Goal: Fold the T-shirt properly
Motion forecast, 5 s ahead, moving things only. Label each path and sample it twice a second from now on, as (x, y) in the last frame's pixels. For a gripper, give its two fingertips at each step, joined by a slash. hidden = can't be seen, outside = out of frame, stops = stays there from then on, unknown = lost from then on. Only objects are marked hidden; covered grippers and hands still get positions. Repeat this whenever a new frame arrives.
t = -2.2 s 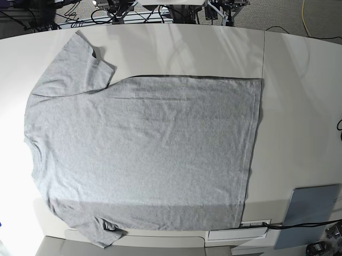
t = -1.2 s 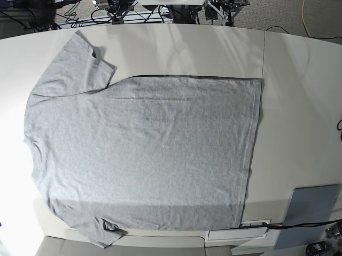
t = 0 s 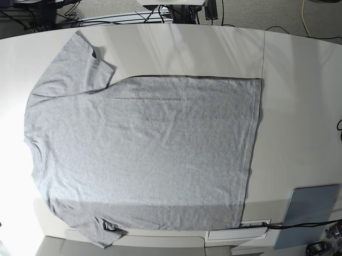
robot's left gripper: outside (275, 27)/(264, 22) (258, 71)/(250, 62) (248, 83)/(242, 74) (252, 89)/(246, 80) (256, 99)/(250, 90) (240, 92)/(239, 91) stops
robot's right gripper: outside outside/(47, 3) (45, 34)/(36, 39) (43, 31)/(34, 35) (40, 32)/(31, 36) (40, 32)/(31, 36) (28, 36)/(20, 41) (32, 53)/(26, 60) (48, 48)/(43, 56) (56, 50)/(49, 62) (55, 50)/(46, 67)

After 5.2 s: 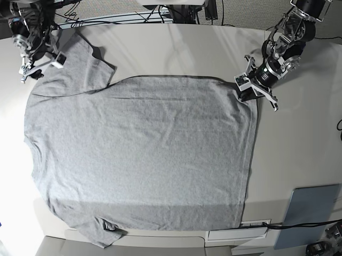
grey T-shirt: (137, 149) (137, 149) (137, 150) (139, 141) (145, 120) (150, 109) (150, 124) (150, 130) (151, 135) stops
robot's left gripper: (240, 95)/(240, 94) (240, 95)/(240, 94) (240, 95)/(240, 94) (243, 92)/(242, 91) (254, 51)/(254, 50) (264, 38)/(263, 37) (274, 71)/(273, 70) (270, 87)/(269, 86) (276, 102)/(275, 101) (274, 103)/(273, 102) (272, 109)/(271, 108)
robot's right gripper: (48, 53)/(40, 70) (61, 62)/(55, 80) (64, 68)/(62, 76) (60, 65)/(60, 66) (53, 36)/(52, 37) (53, 34)/(53, 35) (53, 78)/(52, 79) (69, 99)/(69, 100) (60, 114)/(59, 115) (59, 118)/(58, 119) (58, 120)/(58, 121)

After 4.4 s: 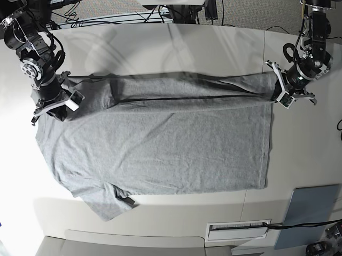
grey T-shirt: (151, 135) (151, 136) (151, 136) (151, 136) (151, 136) (144, 121) (143, 100) (149, 90) (153, 89) stops
robot's left gripper: (275, 103)/(274, 102) (271, 110)/(270, 109) (279, 115)/(266, 106) (264, 95)/(263, 95) (254, 99)/(254, 99) (251, 79)/(250, 79) (249, 48)/(249, 48) (259, 41)/(259, 41) (270, 82)/(263, 79) (272, 133)/(258, 132) (280, 156)/(266, 157)
robot's right gripper: (59, 117)/(58, 117) (58, 120)/(58, 121) (61, 114)/(54, 124) (43, 110)/(43, 110) (56, 90)/(56, 91) (46, 71)/(45, 71) (41, 41)/(41, 41) (37, 47)/(37, 48) (23, 80)/(21, 81) (35, 128)/(22, 129) (55, 123)/(44, 126)

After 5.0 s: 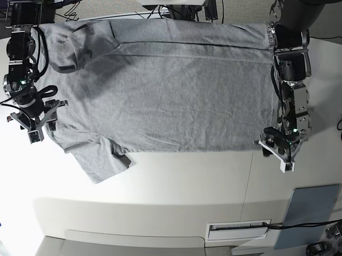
grey T-shirt: (153, 89) (153, 89) (153, 89) (154, 89) (154, 89) (155, 90) (153, 89) (154, 77) (155, 65) stops
robot's left gripper: (280, 156)/(266, 157) (275, 146)/(262, 146) (261, 145)/(260, 145) (261, 145)/(260, 145) (261, 145)/(260, 145) (262, 148)/(262, 148) (263, 139)/(262, 139) (269, 107)/(268, 107) (268, 88)/(267, 88) (269, 88)/(268, 88) (271, 86)/(270, 86)
robot's right gripper: (55, 123)/(44, 126) (56, 122)/(44, 125) (52, 145)/(41, 147) (77, 153)/(67, 155) (83, 152)/(82, 152) (68, 158)/(68, 158) (55, 152)/(54, 152) (46, 119)/(46, 119) (43, 83)/(42, 83) (43, 76)/(42, 76) (44, 71)/(39, 73)

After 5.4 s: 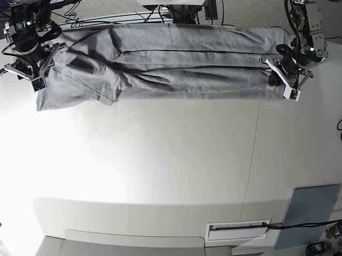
grey T-shirt: (156, 65) (156, 65) (156, 65) (156, 65) (157, 65) (165, 65) (164, 65) (146, 65) (136, 65) stops
robot's left gripper: (272, 86)/(271, 86) (280, 88)/(267, 85) (291, 78)/(279, 78) (284, 73)/(274, 74) (277, 72)/(274, 72) (289, 77)/(288, 77) (253, 82)/(251, 81) (182, 82)/(180, 82) (154, 78)/(151, 76) (154, 88)/(138, 76) (189, 94)/(173, 85)
robot's right gripper: (46, 70)/(37, 74) (46, 71)/(37, 74) (64, 67)/(55, 71) (69, 65)/(60, 70) (69, 65)/(60, 70) (62, 70)/(53, 74) (48, 79)/(38, 83) (25, 87)/(15, 90) (11, 89)/(2, 91) (14, 87)/(5, 88) (39, 65)/(32, 66)

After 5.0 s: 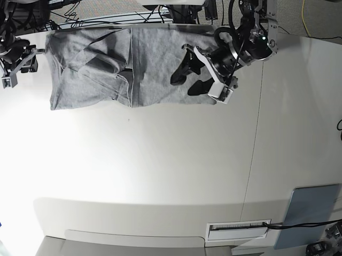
grey T-shirt: (133, 66) (133, 66) (133, 66) (133, 66) (132, 68) (129, 70) (127, 73) (139, 74) (153, 75) (157, 77) (159, 77)
robot's left gripper: (189, 94)/(173, 85) (186, 94)/(171, 84) (186, 94)/(171, 84) (186, 94)/(171, 84) (188, 92)/(173, 82) (191, 86)/(176, 76) (203, 71)/(187, 63) stops
robot's right gripper: (39, 65)/(32, 66) (44, 66)/(37, 66) (50, 64)/(36, 64) (58, 73)/(48, 71) (82, 74)/(74, 74) (66, 72)/(65, 72) (70, 82)/(69, 82) (126, 95)/(124, 95) (172, 86)/(170, 87) (200, 69)/(190, 78) (161, 84)/(150, 90)

